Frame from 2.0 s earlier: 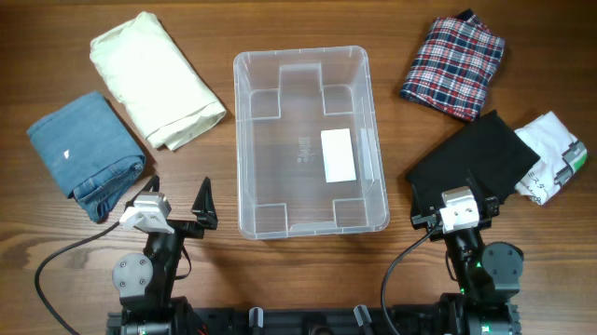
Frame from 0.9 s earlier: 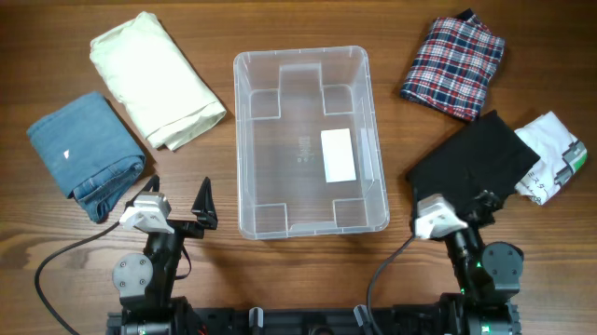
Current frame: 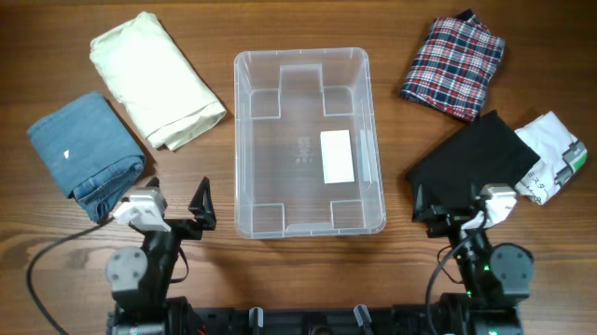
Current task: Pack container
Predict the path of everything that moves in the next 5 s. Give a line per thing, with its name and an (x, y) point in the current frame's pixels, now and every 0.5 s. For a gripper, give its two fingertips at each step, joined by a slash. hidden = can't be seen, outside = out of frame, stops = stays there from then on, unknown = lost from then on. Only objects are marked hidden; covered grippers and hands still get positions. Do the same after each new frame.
folded black garment: (470, 171) (470, 171) (470, 171) (449, 163) (360, 124) (305, 115) (293, 136) stops
folded plaid shirt: (453, 66) (453, 66) (453, 66) (453, 66) (453, 66) (453, 66) (453, 66) (453, 66) (430, 62) (408, 58) (321, 143)
robot's left gripper: (161, 178)/(207, 178) (137, 154)/(189, 142) (137, 154)/(189, 142) (137, 154)/(189, 142) (137, 154)/(189, 142) (137, 154)/(189, 143) (137, 155)/(189, 143) (138, 158)/(190, 146) stops
robot's right gripper: (419, 175)/(464, 173) (465, 141)/(514, 163) (483, 176)/(512, 207) (471, 179)/(472, 180) (414, 110)/(417, 109) (296, 127)/(299, 127) (305, 91)/(348, 80) (458, 70)/(490, 88) (451, 72)/(454, 74) (471, 15)/(474, 14) (313, 153)/(313, 150)

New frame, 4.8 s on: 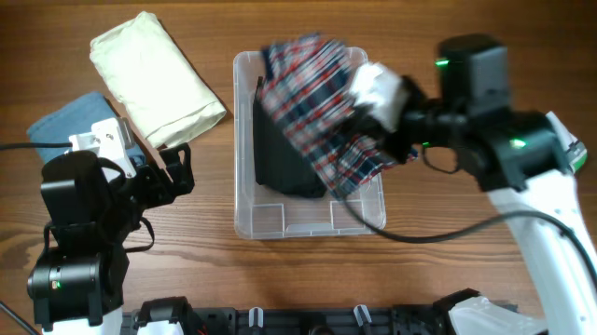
folded plaid shirt: (326, 116) (313, 183) stops
white printed T-shirt: (537, 157) (537, 157) (537, 157) (537, 157) (537, 157) (537, 157) (527, 129) (438, 96) (319, 83) (321, 96) (323, 108)
robot's right gripper: (343, 121)/(345, 118) (316, 176)/(316, 173) (325, 109)/(355, 70) (296, 168)/(296, 168) (373, 69)/(428, 62) (561, 162)/(589, 204) (540, 156)/(541, 157) (456, 65)/(457, 65) (316, 88)/(317, 88) (329, 84)/(354, 78) (315, 99)/(319, 98)

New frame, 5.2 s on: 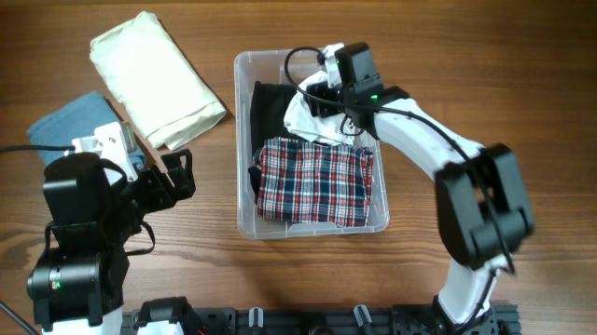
clear plastic bin: (310, 142) (310, 142) (311, 142) (311, 142) (311, 142) (311, 142) (313, 142) (316, 140) (319, 141) (323, 144) (324, 145)
folded black garment: (291, 140) (292, 139) (292, 139) (292, 139) (292, 139) (292, 139) (294, 138) (298, 136) (302, 136) (305, 140) (306, 140)
folded plaid shirt: (313, 182) (313, 182) (313, 181) (313, 181) (313, 181) (313, 181) (315, 181) (319, 181) (322, 183) (325, 188) (326, 189)
white printed T-shirt: (322, 109) (324, 109) (325, 109) (325, 109) (325, 109) (325, 109) (328, 110) (333, 111) (338, 113) (342, 117) (342, 117)
folded blue jeans: (88, 154) (88, 154) (88, 154) (97, 145) (125, 115) (270, 102) (327, 102) (324, 110) (323, 117) (326, 120) (326, 121)
robot's left gripper: (141, 166)/(192, 153) (112, 176)/(159, 150) (57, 203)/(64, 161) (85, 165)/(86, 164) (135, 103)/(136, 102) (318, 111)/(319, 111) (263, 125)/(305, 118) (288, 73)/(288, 73) (306, 121)/(320, 120) (166, 95)/(214, 78) (131, 109)/(152, 81)
robot's right gripper: (305, 95)/(332, 88) (383, 122)/(436, 110) (382, 127)/(433, 116) (382, 129)/(432, 118) (387, 125)/(440, 118) (426, 117)/(482, 122) (425, 118)/(481, 122) (424, 118)/(480, 122) stops

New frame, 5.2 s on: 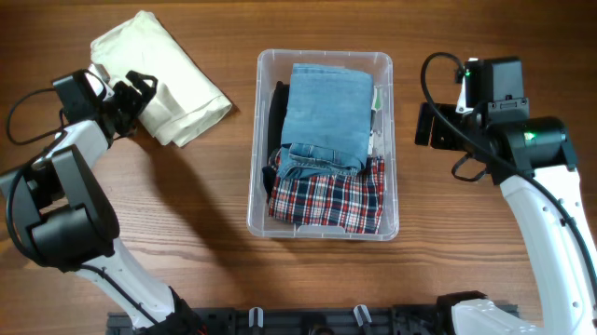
folded cream cloth: (159, 79) (150, 74) (192, 89) (294, 131) (325, 162) (345, 148) (333, 151) stops
robot's left gripper: (136, 105)/(157, 79) (156, 94)/(156, 93) (138, 39)/(138, 39) (298, 131)/(299, 132) (336, 152)/(337, 153) (356, 140)/(356, 140) (311, 127)/(328, 146) (295, 64)/(314, 76) (339, 120)/(339, 120) (271, 87)/(312, 92) (157, 112)/(203, 100)
robot's right gripper: (421, 121)/(477, 125) (421, 122)/(476, 127) (421, 126)/(476, 130) (434, 126)/(490, 135) (441, 127)/(497, 137) (441, 127)/(497, 137) (441, 127)/(497, 138) (441, 127)/(497, 138) (441, 127)/(497, 138) (432, 116)/(487, 124) (408, 125)/(458, 126)

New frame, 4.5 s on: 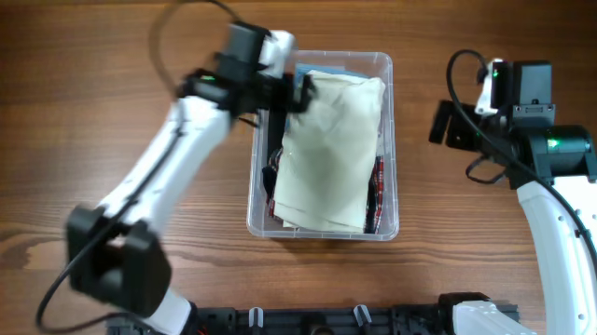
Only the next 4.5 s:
robot's left gripper: (271, 87)/(312, 92) (157, 112)/(203, 100) (143, 191)/(198, 188) (145, 206)/(200, 203) (146, 206)/(200, 203) (146, 206)/(200, 204) (146, 206)/(200, 204) (163, 192)/(212, 193) (167, 174)/(215, 179) (167, 174)/(215, 179)
robot's right gripper: (432, 116)/(487, 124) (408, 125)/(458, 126) (428, 188)/(477, 199) (424, 194)/(462, 220) (423, 173)/(476, 169) (413, 173)/(463, 167) stops

